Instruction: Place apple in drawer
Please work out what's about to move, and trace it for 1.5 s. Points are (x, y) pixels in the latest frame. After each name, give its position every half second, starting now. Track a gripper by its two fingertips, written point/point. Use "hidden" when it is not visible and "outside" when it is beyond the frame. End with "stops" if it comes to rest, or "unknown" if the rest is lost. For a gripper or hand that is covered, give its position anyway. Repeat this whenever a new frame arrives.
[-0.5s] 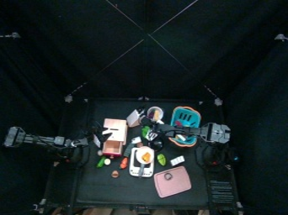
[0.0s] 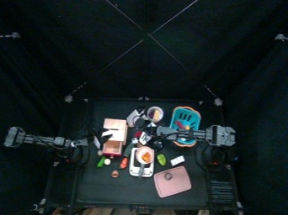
red apple: (139, 135) (126, 143) (120, 145) (114, 147)
left gripper: (112, 134)/(109, 130) (107, 127)/(106, 126) stops
right gripper: (138, 132)/(135, 138) (124, 140)/(123, 147) (119, 142)/(117, 149) (113, 144)/(111, 151)

